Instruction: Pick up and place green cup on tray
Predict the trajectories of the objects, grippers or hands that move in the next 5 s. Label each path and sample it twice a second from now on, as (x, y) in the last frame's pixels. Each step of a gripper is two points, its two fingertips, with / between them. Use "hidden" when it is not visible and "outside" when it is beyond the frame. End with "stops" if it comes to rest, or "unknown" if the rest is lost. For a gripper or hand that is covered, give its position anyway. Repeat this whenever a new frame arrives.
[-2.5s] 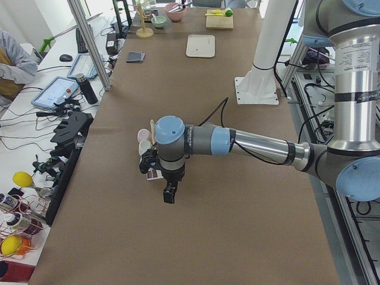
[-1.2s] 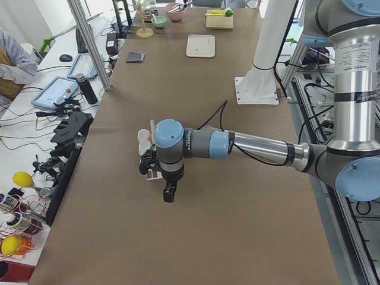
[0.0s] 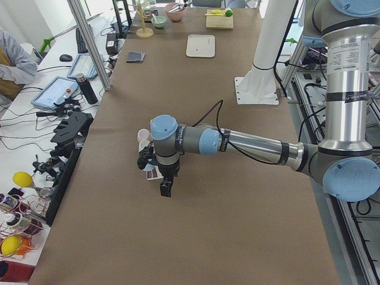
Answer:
robot's left gripper: (169, 195)/(175, 177) (166, 191)/(174, 174) (168, 176)/(178, 162) (167, 154)/(180, 146) (171, 138)/(186, 135) (165, 121)/(183, 123) (155, 115)/(173, 119) (155, 116)/(170, 120) (159, 118)/(174, 122) (158, 121)/(172, 126) (157, 125)/(170, 130)
robot's right gripper: (186, 9)/(187, 4) (185, 9)/(187, 4) (185, 13)/(188, 9) (188, 24)/(190, 20) (193, 29)/(195, 25) (197, 32)/(198, 28) (198, 35)/(199, 31) (199, 36)/(200, 32) (200, 36)/(200, 32) stops

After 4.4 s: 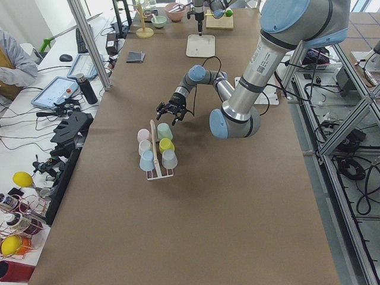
pale green cup: (164, 131) (164, 131) (164, 131) (164, 131) (164, 131) (164, 131) (164, 127) (164, 122) (167, 114) (168, 104) (170, 95)
cream rectangular tray: (201, 46) (201, 46) (201, 46) (201, 46) (201, 46) (201, 46) (199, 44) (197, 43) (188, 44) (178, 57) (167, 70)
robot's left gripper: (158, 120)/(172, 125) (157, 124)/(170, 130) (157, 127)/(171, 133) (157, 128)/(170, 134) (156, 128)/(169, 134) (156, 130)/(169, 135) (156, 131)/(166, 135) (154, 123)/(165, 127) (161, 112)/(173, 116) (169, 104)/(179, 109) (171, 100)/(175, 100)
robot's right gripper: (200, 38)/(201, 33) (201, 38)/(202, 35) (201, 39)/(202, 36) (201, 39)/(202, 37) (201, 39)/(201, 37) (201, 39)/(202, 37) (202, 38)/(202, 38) (199, 35)/(199, 35) (189, 32)/(189, 32) (170, 42)/(171, 42) (170, 56)/(170, 56)

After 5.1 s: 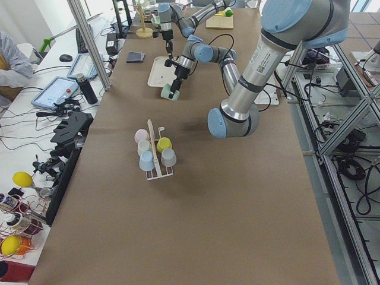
pale green cup: (170, 93) (160, 80) (156, 76) (153, 73) (153, 79) (155, 82) (157, 84) (160, 83) (163, 82) (164, 83) (166, 83)
cream rectangular tray: (165, 72) (168, 84) (168, 87) stops
robot's left gripper: (170, 99)/(173, 98) (162, 88)/(163, 83) (156, 79)/(158, 72) (153, 81)/(155, 73) (153, 87)/(153, 79) (153, 92)/(153, 85) (158, 90)/(157, 83) (163, 87)/(162, 80) (163, 89)/(162, 82) stops
robot's right gripper: (171, 59)/(171, 59) (172, 70)/(172, 70) (171, 73)/(171, 73) (170, 74)/(171, 72) (167, 67)/(168, 64) (164, 44)/(167, 40) (168, 21)/(170, 17) (176, 4)/outside outside outside (177, 3)/outside

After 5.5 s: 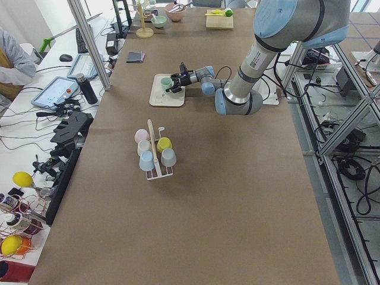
robot's left gripper: (166, 91)/(165, 82) (166, 90)/(166, 81) (166, 87)/(166, 78) (164, 85)/(165, 76) (159, 84)/(161, 75) (155, 79)/(158, 70) (140, 77)/(146, 69) (120, 95)/(126, 86) (105, 129)/(111, 116) (109, 175)/(112, 158) (146, 199)/(147, 178)

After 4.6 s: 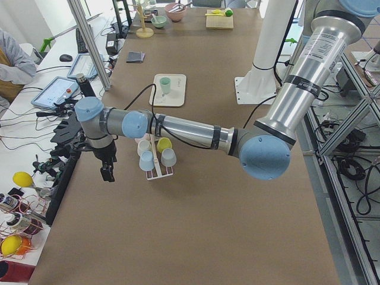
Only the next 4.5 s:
robot's left gripper: (112, 179)/(115, 161) (149, 200)/(150, 180) (187, 208)/(186, 186) (193, 211)/(193, 188) (192, 212)/(192, 189) (192, 214)/(192, 191) stops

